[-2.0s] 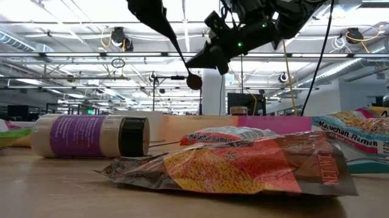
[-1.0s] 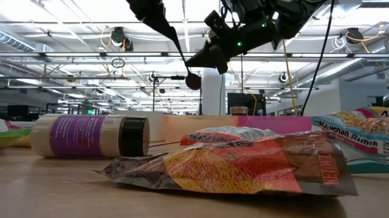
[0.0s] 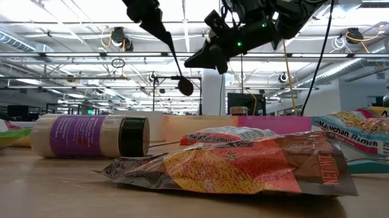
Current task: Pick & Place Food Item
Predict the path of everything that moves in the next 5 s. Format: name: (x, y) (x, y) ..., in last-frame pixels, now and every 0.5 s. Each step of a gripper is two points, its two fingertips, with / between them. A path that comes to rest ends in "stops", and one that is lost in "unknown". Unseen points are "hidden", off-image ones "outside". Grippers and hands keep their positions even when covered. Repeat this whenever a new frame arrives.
metal spoon: (181, 74) (161, 85) (148, 99) (150, 113) hidden hidden hidden hidden hidden hidden hidden
robot's left gripper: (170, 44)/(170, 44) (154, 55)/(154, 55) (147, 82)/(147, 82) (148, 92)/(148, 92) (149, 100)/(149, 100) (150, 104)/(150, 105) (152, 106)/(152, 108) (153, 98)/(153, 104) (160, 80)/(160, 86) (173, 52)/(172, 46) (161, 43)/(159, 33)
robot's right gripper: (185, 64)/(185, 63) (183, 63)/(185, 58) (183, 63)/(186, 59) (183, 64)/(186, 60) (183, 64)/(186, 60) (184, 67)/(187, 62) (184, 67)/(187, 62) (184, 67)/(187, 62) (185, 70)/(188, 65) (186, 71)/(189, 67) (187, 67)/(191, 69)

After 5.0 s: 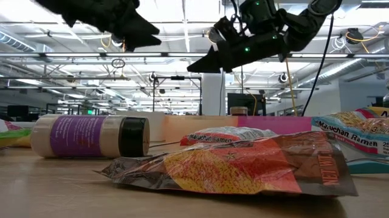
robot's left gripper: (161, 43)/(159, 33) (148, 33)/(140, 18) (147, 35)/(137, 19) (144, 29)/(135, 14) (121, 41)/(114, 29) (110, 67)/(104, 57) (94, 90)/(94, 81) (87, 92)/(90, 85) (65, 101)/(72, 99) (22, 103)/(33, 104) (14, 102)/(24, 103)
robot's right gripper: (187, 67)/(191, 69) (185, 59)/(189, 67) (181, 37)/(183, 48) (182, 41)/(185, 48) (184, 54)/(187, 59) (183, 49)/(187, 55) (184, 42)/(186, 50) (185, 53)/(187, 60) (187, 60)/(188, 66) (187, 55)/(186, 62) (182, 39)/(183, 49)

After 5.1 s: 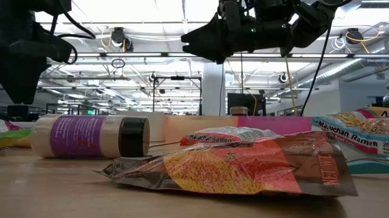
spice jar with white label: hidden hidden hidden hidden hidden hidden hidden hidden (40, 123) (108, 62) (141, 71)
robot's left gripper: (14, 102)/(24, 104) (10, 109)/(19, 115) (6, 111)/(15, 118) (8, 112)/(17, 118) (3, 117)/(10, 127) (9, 132)/(14, 139) (7, 134)/(14, 141) (16, 132)/(21, 139) (16, 122)/(21, 128) (100, 73)/(104, 65) (147, 71)/(149, 67)
robot's right gripper: (182, 39)/(183, 49) (182, 39)/(183, 49) (181, 39)/(183, 48) (181, 39)/(183, 48) (181, 39)/(183, 48) (181, 38)/(183, 48) (181, 38)/(183, 48) (181, 38)/(183, 48) (181, 38)/(183, 47) (182, 40)/(183, 46) (183, 50)/(185, 54)

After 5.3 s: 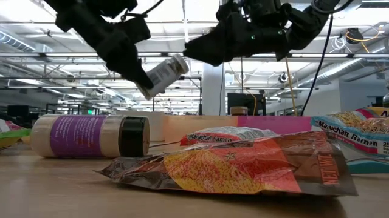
spice jar with white label: (162, 77) (163, 78) (164, 78) (169, 73) (170, 72) (170, 72) (172, 74) (180, 73) (203, 51) (226, 50) (244, 74)
robot's left gripper: (155, 88)/(153, 86) (156, 92)/(153, 92) (159, 89)/(157, 88) (164, 83)/(162, 82) (164, 83)/(162, 81) (164, 83)/(162, 81) (168, 81)/(165, 75) (162, 70)/(158, 63) (140, 23)/(136, 11) (127, 1)/outside (130, 7)/outside
robot's right gripper: (185, 45)/(183, 53) (178, 49)/(178, 55) (177, 58)/(177, 65) (176, 62)/(176, 69) (175, 59)/(175, 66) (175, 60)/(175, 65) (176, 62)/(176, 68) (184, 64)/(183, 69) (208, 40)/(207, 45) (225, 39)/(226, 42) (242, 68)/(244, 70)

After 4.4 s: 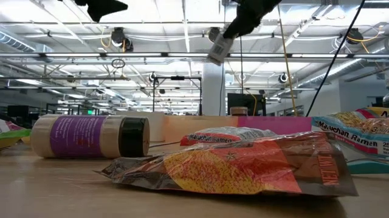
spice jar with white label: (222, 45) (241, 69) (254, 92) (257, 102) (258, 117) (258, 122) (257, 126) stops
robot's left gripper: (128, 7)/outside (128, 2)/outside (130, 28)/(125, 14) (130, 34)/(125, 22) (129, 37)/(124, 25) (129, 37)/(124, 26) (129, 37)/(124, 26) (129, 37)/(124, 25) (129, 38)/(124, 25) (136, 45)/(132, 34) (139, 45)/(136, 34)
robot's right gripper: (223, 37)/(223, 40) (242, 63)/(244, 65) (251, 82)/(253, 83) (254, 94)/(256, 95) (255, 109)/(257, 109) (254, 112)/(256, 112) (253, 117)/(256, 116) (250, 116)/(253, 115) (250, 116)/(253, 115) (250, 120)/(253, 119) (250, 122)/(253, 120)

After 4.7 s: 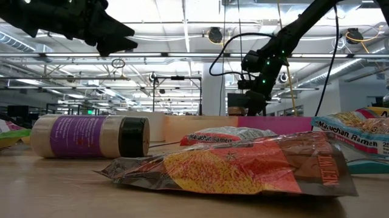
yellow and white food packet: (62, 137) (62, 137) (62, 137) (62, 137) (62, 137) (62, 137) (62, 137) (64, 136) (87, 125) (113, 112) (131, 100)
robot's left gripper: (139, 45)/(135, 34) (139, 45)/(135, 34) (139, 45)/(135, 34) (139, 43)/(136, 32) (126, 47)/(120, 34) (94, 89)/(100, 76) (81, 128)/(92, 116) (88, 131)/(96, 123) (100, 121)/(100, 120) (120, 93)/(120, 93) (131, 78)/(131, 77)
robot's right gripper: (250, 121)/(253, 120) (250, 122)/(253, 121) (248, 121)/(253, 119) (245, 85)/(249, 84) (220, 28)/(220, 41) (214, 50)/(211, 66) (206, 59)/(202, 76) (206, 55)/(202, 73) (206, 55)/(202, 73) (200, 52)/(196, 71) (169, 48)/(170, 63)

